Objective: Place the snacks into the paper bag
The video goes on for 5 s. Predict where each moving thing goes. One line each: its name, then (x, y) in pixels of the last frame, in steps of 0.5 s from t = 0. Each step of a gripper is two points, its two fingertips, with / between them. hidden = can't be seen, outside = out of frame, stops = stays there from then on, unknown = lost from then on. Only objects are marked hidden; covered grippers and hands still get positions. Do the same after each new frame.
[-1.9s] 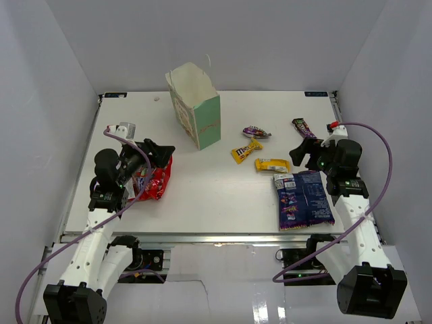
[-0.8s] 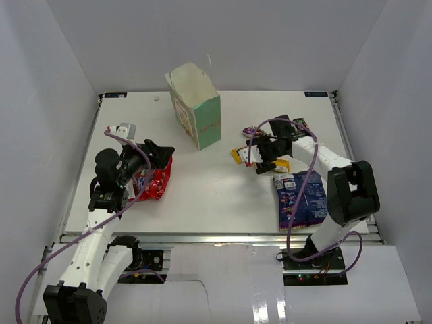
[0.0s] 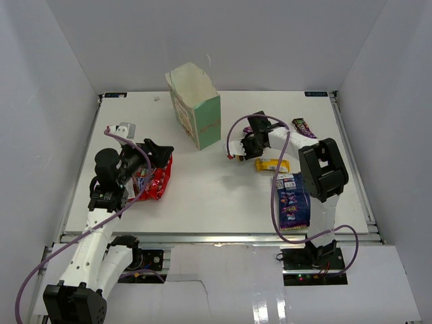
yellow M&M's packet: (246, 151) (246, 146) (223, 112) (206, 87) (197, 74) hidden hidden hidden hidden hidden hidden
red snack bag: (149, 178) (149, 178) (149, 178) (149, 178) (149, 178) (148, 179) (146, 179) (146, 180) (146, 182) (163, 175) (174, 163)
robot's left gripper: (154, 144)/(172, 147) (154, 144)/(172, 147) (153, 145)/(172, 147) (151, 146)/(170, 148) (151, 147)/(170, 149) (153, 153)/(173, 152) (152, 161)/(172, 164) (147, 163)/(166, 167) (157, 167)/(158, 167) (163, 154)/(163, 154) (178, 151)/(178, 151)
robot's right gripper: (248, 156)/(246, 149) (244, 152)/(244, 150) (214, 108)/(214, 107) (188, 78)/(188, 77) (189, 87)/(204, 76) (224, 154)/(227, 127) (244, 192)/(243, 168) (244, 195)/(242, 172) stops

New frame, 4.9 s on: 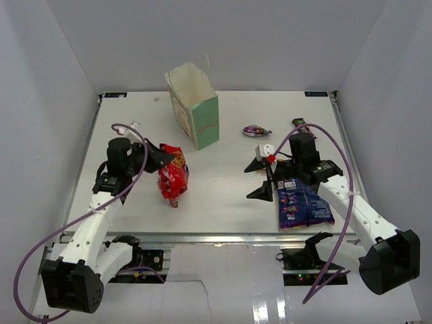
red snack bag: (173, 173) (180, 128) (181, 87) (176, 65) (177, 71) (181, 80) (187, 84) (186, 82) (183, 87) (187, 97) (192, 104)
robot's left gripper: (173, 155)/(173, 155) (182, 127)/(182, 127) (183, 59)/(183, 59) (171, 38)/(171, 38) (174, 48)/(174, 48) (179, 61)/(179, 51) (185, 63)/(186, 48) (181, 59)/(185, 43) (177, 65)/(186, 49) (176, 68)/(191, 54) (169, 71)/(184, 57)

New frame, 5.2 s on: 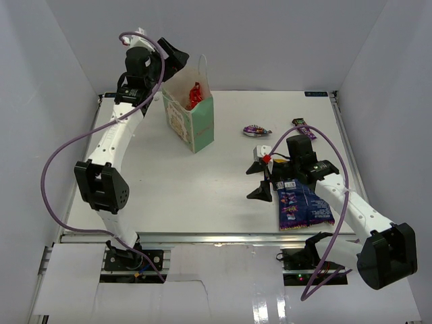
dark blue chip bag: (303, 200) (303, 200) (303, 200) (302, 200) (300, 201) (296, 201) (287, 193) (271, 177) (245, 144) (216, 102) (203, 74)
robot's left gripper: (170, 66)/(186, 54) (163, 70)/(181, 76) (164, 153)/(181, 163) (162, 155)/(179, 166) (162, 155)/(179, 166) (167, 157)/(183, 169) (179, 165)/(190, 174) (179, 165)/(191, 174) (172, 164)/(186, 172) (166, 162)/(182, 169) (163, 161)/(179, 167)
robot's right gripper: (246, 196)/(246, 173) (257, 184)/(264, 162) (287, 180)/(305, 166) (299, 184)/(319, 181) (295, 185)/(305, 183) (290, 187)/(293, 187) (286, 175)/(287, 173) (269, 163)/(269, 160) (241, 137)/(242, 133) (210, 80)/(212, 76) (201, 55)/(204, 50)

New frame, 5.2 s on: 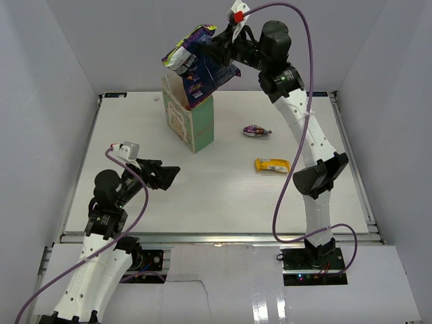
dark blue chip bag: (200, 65) (187, 73) (186, 82) (185, 89) (184, 94) stops
yellow snack bar: (272, 165) (272, 165) (272, 165) (272, 165) (272, 165) (272, 165) (272, 165) (272, 165) (271, 165) (255, 148) (209, 96)
robot's right gripper: (199, 48)/(202, 43) (183, 55)/(187, 51) (180, 71)/(184, 67) (179, 74)/(182, 70) (178, 73)/(187, 65) (171, 92)/(184, 70) (240, 142)/(244, 121) (276, 182)/(279, 162) (273, 171)/(275, 154) (265, 167)/(266, 164) (208, 106)/(209, 102)

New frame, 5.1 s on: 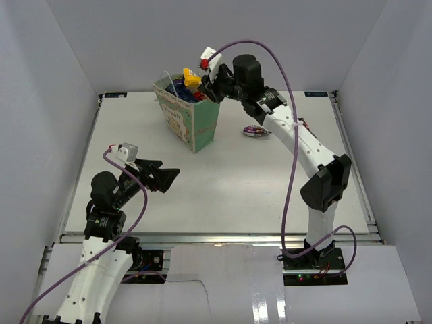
yellow snack bar: (198, 83) (192, 91) (191, 97) (191, 97) (191, 97) (191, 97) (191, 97) (191, 97) (191, 97) (191, 97) hidden
brown and purple candy packet: (257, 131) (257, 131) (257, 131) (257, 131) hidden hidden hidden (252, 127) (251, 132) (254, 114) (223, 82)
robot's left gripper: (162, 161)/(178, 168) (163, 161)/(179, 168) (169, 162)/(183, 170) (232, 146)/(246, 158) (257, 132)/(265, 150) (252, 122)/(259, 139) (254, 117)/(261, 135) (256, 121)/(260, 131) (255, 133)/(256, 135) (261, 115)/(262, 117) (228, 85)/(231, 85)
robot's right gripper: (199, 89)/(201, 86) (189, 90)/(203, 77) (228, 115)/(239, 94) (287, 170)/(297, 158) (291, 178)/(303, 160) (296, 180)/(309, 162) (296, 182)/(309, 164) (296, 183)/(309, 165) stops

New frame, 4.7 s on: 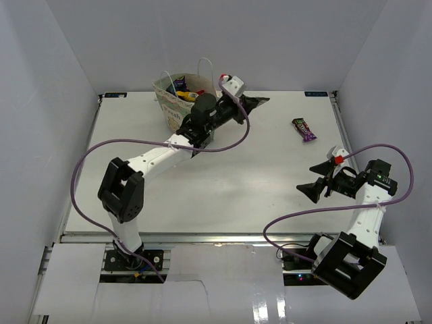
brown and purple candy packet: (256, 103) (207, 74) (195, 73) (206, 84) (205, 86) (205, 86) (205, 86) (205, 86) (205, 86) (205, 86) hidden
purple M&M's packet: (304, 130) (304, 130) (304, 130) (304, 130) (304, 130) (304, 130) (304, 130) (297, 130) (257, 117) (207, 80) hidden
robot's left gripper: (255, 100)/(257, 102) (197, 74)/(199, 73) (195, 73)/(197, 72) (197, 72)/(211, 66) (191, 98)/(205, 107) (187, 144)/(201, 157) (182, 144)/(197, 159) (180, 144)/(196, 159) (167, 138)/(186, 154) (156, 134)/(176, 148) (153, 134)/(174, 146)
robot's right gripper: (297, 185)/(309, 168) (297, 185)/(309, 169) (297, 186)/(309, 169) (297, 185)/(309, 169) (304, 155)/(323, 149) (301, 129)/(319, 124) (294, 133)/(311, 127) (301, 132)/(303, 131) (244, 121)/(245, 120) (192, 76)/(193, 75) (182, 91)/(194, 74)

